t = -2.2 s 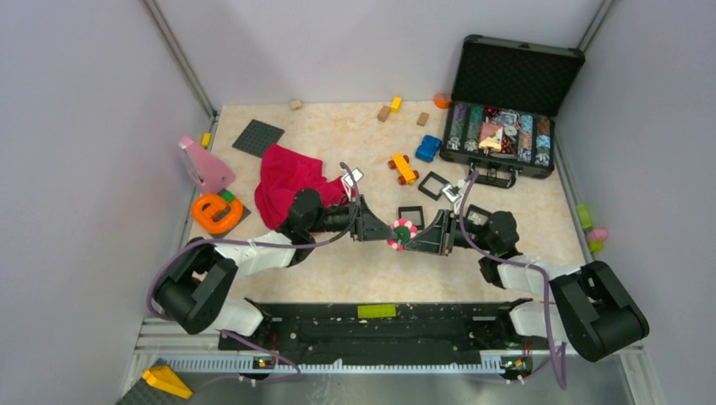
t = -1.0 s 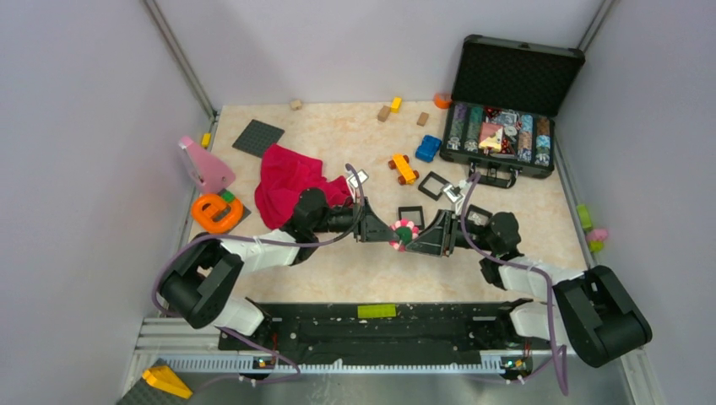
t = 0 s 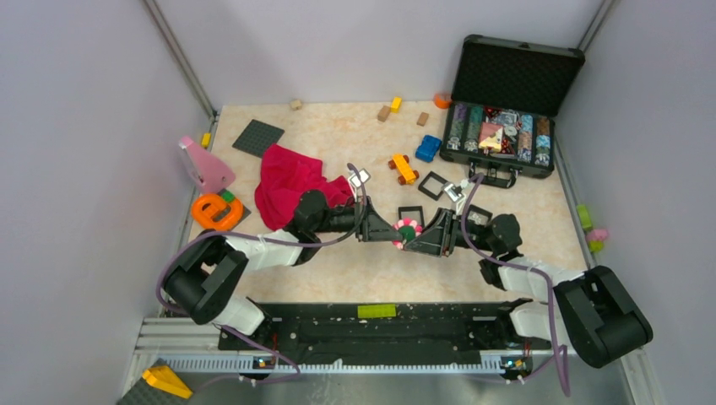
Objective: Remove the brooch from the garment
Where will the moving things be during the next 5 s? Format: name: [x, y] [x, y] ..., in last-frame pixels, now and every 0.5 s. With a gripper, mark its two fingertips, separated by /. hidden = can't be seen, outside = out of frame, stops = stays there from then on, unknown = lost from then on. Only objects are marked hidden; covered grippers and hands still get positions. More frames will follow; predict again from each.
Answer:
pink flower brooch with green centre: [407, 234] [407, 233] [407, 232] [407, 232] [407, 232] [408, 225] [409, 198] [410, 169] [409, 169] [409, 172] [409, 178]
robot's left gripper: [403, 237]/[403, 237] [403, 237]/[403, 237] [403, 234]/[403, 234] [403, 234]/[403, 234] [403, 234]/[403, 234] [403, 228]/[403, 228] [404, 203]/[404, 203] [405, 168]/[405, 168] [405, 175]/[405, 175] [405, 176]/[405, 176] [405, 181]/[405, 181]
robot's right gripper: [403, 245]/[402, 243] [404, 247]/[403, 244] [405, 247]/[403, 242] [401, 248]/[400, 242] [402, 250]/[401, 243] [405, 247]/[406, 237] [415, 217]/[419, 209] [420, 167]/[426, 159] [403, 181]/[409, 176] [401, 182]/[405, 179] [401, 185]/[403, 184]

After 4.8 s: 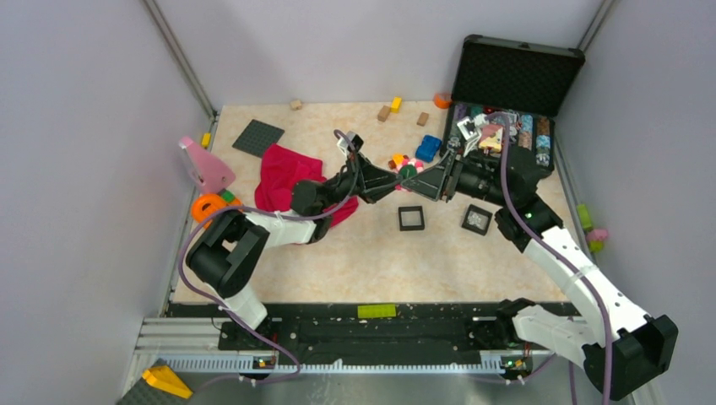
pink flower brooch with green centre: [408, 175] [411, 191] [414, 209] [415, 220] stops
robot's left gripper: [404, 178]/[404, 178] [407, 195]/[407, 195] [410, 216]/[410, 216] [412, 225]/[412, 225] stops
robot's right gripper: [401, 183]/[404, 181] [403, 198]/[405, 197] [407, 220]/[408, 219] [409, 231]/[409, 229] [411, 242]/[412, 235] [415, 239]/[417, 233] [413, 233]/[414, 227] [414, 227]/[415, 221] [414, 226]/[415, 221] [414, 226]/[414, 222] [416, 236]/[419, 224]

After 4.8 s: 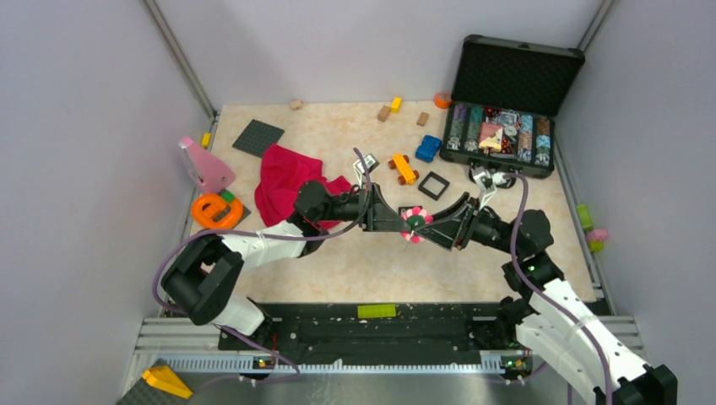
pink flower brooch with green centre: [416, 224] [411, 212] [409, 204] [410, 204] [412, 212] [414, 222] [414, 227] [415, 224] [413, 225] stops
robot's left gripper: [412, 227]/[412, 227] [405, 213]/[405, 213] [405, 207]/[405, 207] [407, 207]/[407, 207] [409, 212]/[409, 212] [411, 229]/[411, 229] [412, 229]/[412, 229] [410, 227]/[410, 227] [408, 228]/[408, 228] stops
robot's right gripper: [415, 228]/[416, 222] [417, 243]/[419, 236] [409, 233]/[410, 233] [403, 229]/[404, 229] [408, 223]/[408, 223] [409, 223]/[409, 223] [411, 228]/[415, 222] [421, 239]/[436, 226] [415, 239]/[424, 228] [415, 237]/[417, 228] [414, 234]/[415, 227]

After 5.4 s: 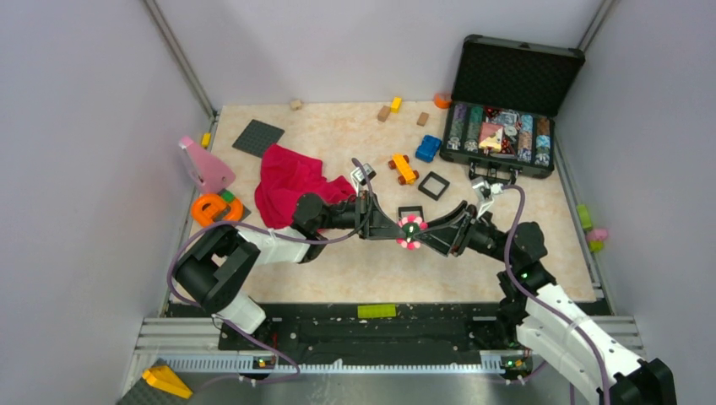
robot's right gripper: [413, 232]/[414, 227] [413, 233]/[414, 229] [417, 249]/[422, 234] [407, 254]/[413, 240] [405, 248]/[411, 235] [403, 243]/[409, 232] [403, 247]/[409, 234] [408, 252]/[412, 238] [406, 246]/[408, 234] stops

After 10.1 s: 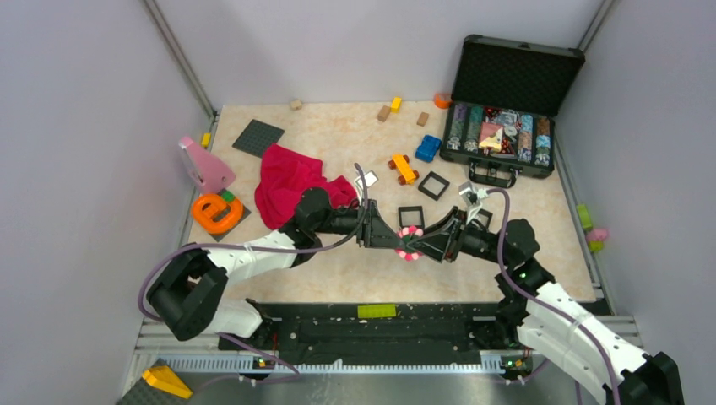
pink flower brooch with green centre: [409, 243] [413, 245] [411, 242] [409, 244] [407, 247] [405, 246] [405, 245] [394, 234] [391, 226] [392, 220] [393, 220]
robot's left gripper: [407, 245]/[407, 245] [410, 250]/[410, 250] [407, 243]/[407, 243] [406, 242]/[406, 243] [406, 241]/[406, 242] [404, 243]/[405, 243] [403, 247]/[404, 247] [392, 236]/[392, 236] [389, 228]/[389, 228] [390, 221]/[390, 221] [392, 220]/[392, 220]
robot's right gripper: [407, 241]/[408, 237] [406, 246]/[409, 236] [413, 251]/[415, 240] [412, 245]/[413, 243] [409, 246]/[409, 245] [410, 243]/[410, 242] [409, 243]/[409, 242] [409, 254]/[413, 246] [409, 251]/[409, 251] [396, 244]/[396, 244] [391, 238]/[391, 238]

